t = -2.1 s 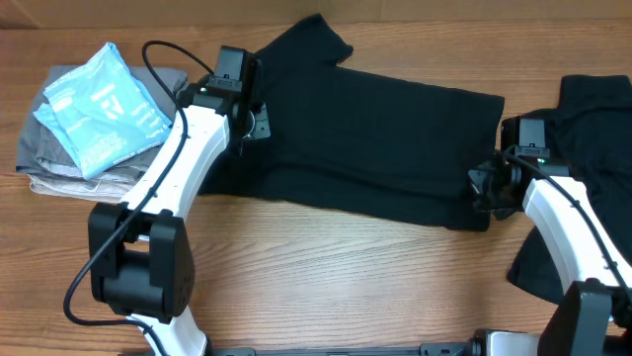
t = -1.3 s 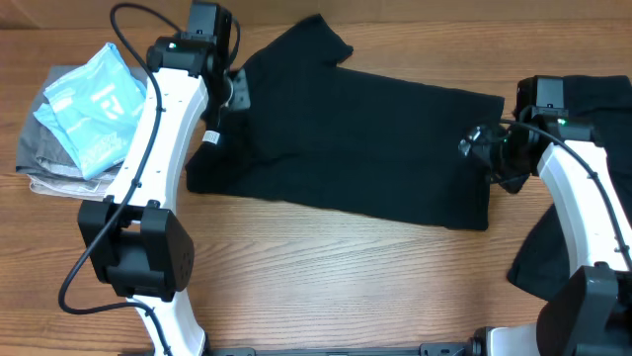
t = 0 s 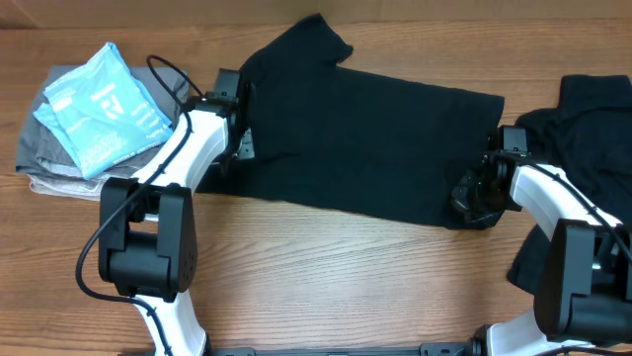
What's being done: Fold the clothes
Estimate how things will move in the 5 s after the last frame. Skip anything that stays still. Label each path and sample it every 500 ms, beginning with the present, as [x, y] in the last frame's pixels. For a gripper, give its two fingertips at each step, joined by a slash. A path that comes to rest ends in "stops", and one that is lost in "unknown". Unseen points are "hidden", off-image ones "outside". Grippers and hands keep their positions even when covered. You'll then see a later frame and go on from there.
robot's left gripper: [224, 156]/[224, 156] [199, 140]/[199, 140] [267, 153]/[267, 153] [280, 176]/[280, 176] [273, 167]/[273, 167] [273, 134]/[273, 134] [272, 113]/[272, 113] [189, 116]/[221, 109] [186, 168]/[221, 154] [201, 176]/[230, 163] [219, 154]/[236, 148]
robot's right gripper: [454, 207]/[457, 209] [455, 210]/[460, 213] [455, 210]/[460, 214] [455, 209]/[460, 213] [455, 210]/[460, 213] [455, 209]/[461, 213] [463, 210]/[468, 213] [472, 207]/[496, 229] [468, 217]/[481, 230] [466, 221]/[481, 237] [469, 181]/[469, 181]

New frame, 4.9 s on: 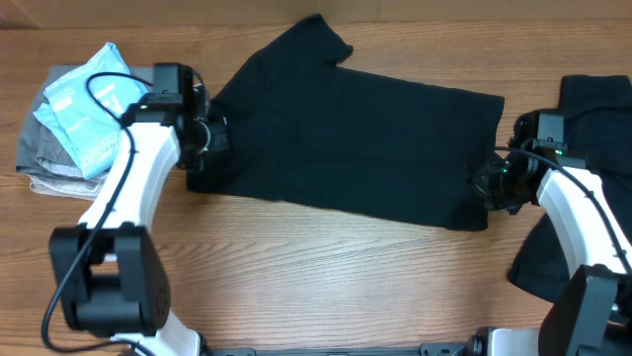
black t-shirt with white tag: [350, 137] [348, 141] [346, 153] [341, 196] stops
robot's left gripper: [213, 149]/[232, 143] [224, 167]/[239, 163] [215, 196]/[232, 191] [207, 235]/[227, 230] [196, 103]/[247, 94] [255, 59]/[298, 66] [287, 67]/[320, 84] [283, 68]/[315, 83] [264, 69]/[298, 78] stops
robot's right gripper: [472, 186]/[472, 187] [451, 186]/[451, 186] [450, 215]/[450, 215] [461, 259]/[461, 259] [468, 167]/[514, 195] [467, 145]/[512, 166] [468, 143]/[513, 163] [468, 141]/[513, 162] [468, 139]/[512, 157] [472, 154]/[510, 169] [475, 148]/[504, 160]

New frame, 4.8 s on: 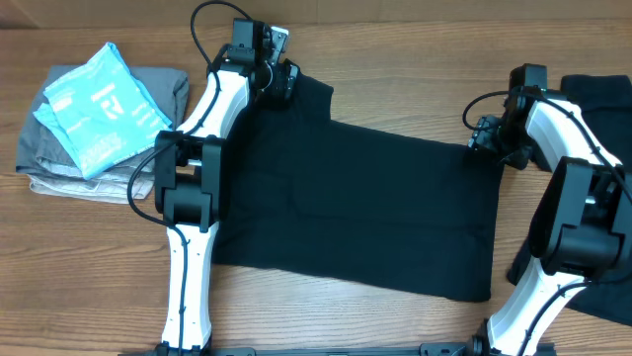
black t-shirt with white tag: [341, 199] [340, 197] [339, 195] [337, 187] [338, 190] [339, 192] [337, 209] [335, 218] [334, 221] [333, 226] [333, 227]
robot's left gripper: [267, 71]/[295, 79] [268, 74]/[294, 81] [281, 84]/[281, 84] [268, 67]/[269, 67] [251, 91]/[251, 91] [244, 97]/[244, 97] [231, 168]/[231, 168] [228, 192]/[229, 192] [224, 220]/[225, 220] [220, 227]/[220, 227] [216, 239]/[222, 238]
robot's right gripper: [475, 148]/[504, 160] [473, 152]/[501, 164] [484, 152]/[484, 152] [484, 130]/[484, 130] [480, 153]/[480, 153] [485, 155]/[485, 155] [479, 183]/[479, 183] [480, 211]/[480, 211] [475, 232]/[475, 232] [479, 241]/[479, 241] [477, 247]/[481, 249]

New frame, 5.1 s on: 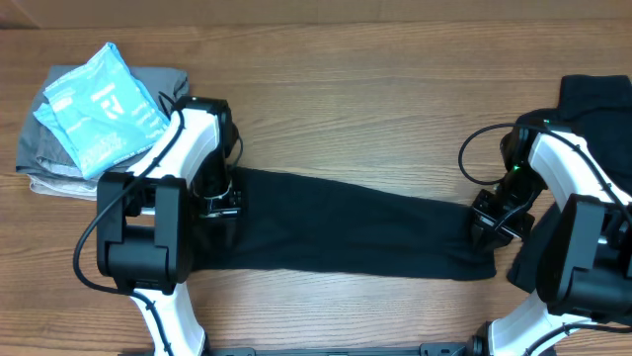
robot's left gripper: [208, 246]/[228, 244] [217, 220]/[235, 218] [230, 199]/[232, 198] [217, 198]/[228, 195] [213, 199]/[234, 193] [213, 199]/[234, 193] [213, 199]/[235, 193] [213, 199]/[235, 193] [215, 181]/[237, 174] [242, 187]/[266, 184] [245, 191]/[270, 188]
robot's right gripper: [473, 246]/[483, 252] [461, 215]/[467, 218] [366, 208]/[367, 208] [313, 224]/[316, 221] [305, 236]/[316, 228] [312, 248]/[322, 238] [313, 247]/[313, 247] [305, 253]/[305, 252] [307, 239]/[323, 229] [413, 206]/[439, 208] [471, 212]/[501, 228]

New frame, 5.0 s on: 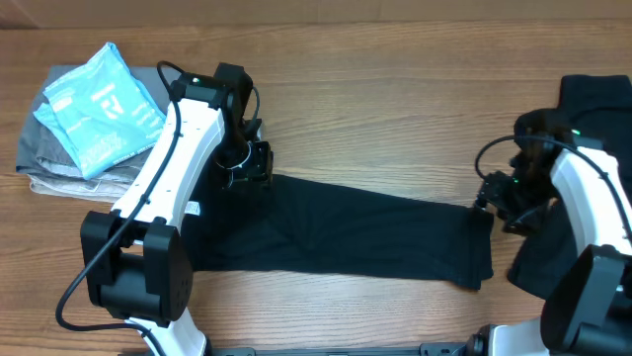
black t-shirt with white tag: [331, 228] [331, 228] [332, 228] [353, 225] [379, 219] [382, 215] [349, 215] [339, 214] stops
robot's left gripper: [245, 191]/[270, 188] [243, 188]/[271, 185] [249, 177]/[275, 173] [217, 167]/[240, 158] [204, 171]/[227, 160] [204, 171]/[227, 160] [203, 175]/[227, 162] stops
robot's right gripper: [471, 212]/[501, 228] [467, 217]/[500, 236] [464, 224]/[488, 237] [491, 213]/[491, 213] [534, 203]/[535, 203] [503, 187]/[504, 188] [436, 172]/[437, 173] [387, 174]/[388, 175] [341, 178]/[362, 186] [356, 200]/[362, 201] [339, 222]/[340, 222]

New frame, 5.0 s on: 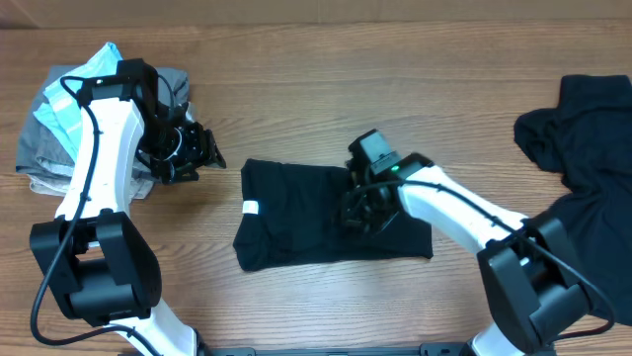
black t-shirt with white tag: [334, 214] [334, 214] [334, 214] [334, 214] [334, 214] [334, 214] [334, 214] [393, 210] [416, 206] [397, 205] [375, 209]
robot's right gripper: [339, 222]/[340, 222] [328, 224]/[336, 225] [350, 171]/[351, 171] [324, 197]/[326, 197] [348, 175]/[358, 179] [419, 200]/[442, 205] [417, 215]/[426, 217] [467, 209]/[468, 209] [502, 185]/[503, 185] [439, 169]/[439, 169] [378, 172]/[381, 173]

